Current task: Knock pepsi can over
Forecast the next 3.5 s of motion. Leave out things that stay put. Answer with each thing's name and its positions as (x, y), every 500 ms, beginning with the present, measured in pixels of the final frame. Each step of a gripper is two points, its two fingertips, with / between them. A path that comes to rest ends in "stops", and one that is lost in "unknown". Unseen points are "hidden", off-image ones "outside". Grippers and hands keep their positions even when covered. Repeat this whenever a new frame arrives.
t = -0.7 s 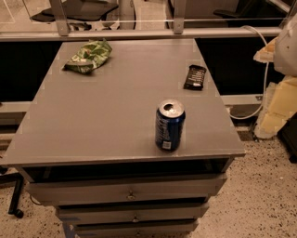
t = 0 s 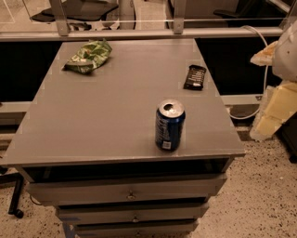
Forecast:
blue pepsi can: (170, 125) (170, 125) (170, 125) (162, 121) (155, 116) (143, 112) (131, 107) (123, 104)
robot gripper: (252, 60)/(254, 135) (229, 72)/(227, 138) (206, 83)/(201, 141) (183, 79)/(178, 133) (161, 74)/(154, 125) (157, 71)/(151, 121) (153, 68)/(148, 117) (150, 66)/(146, 115)

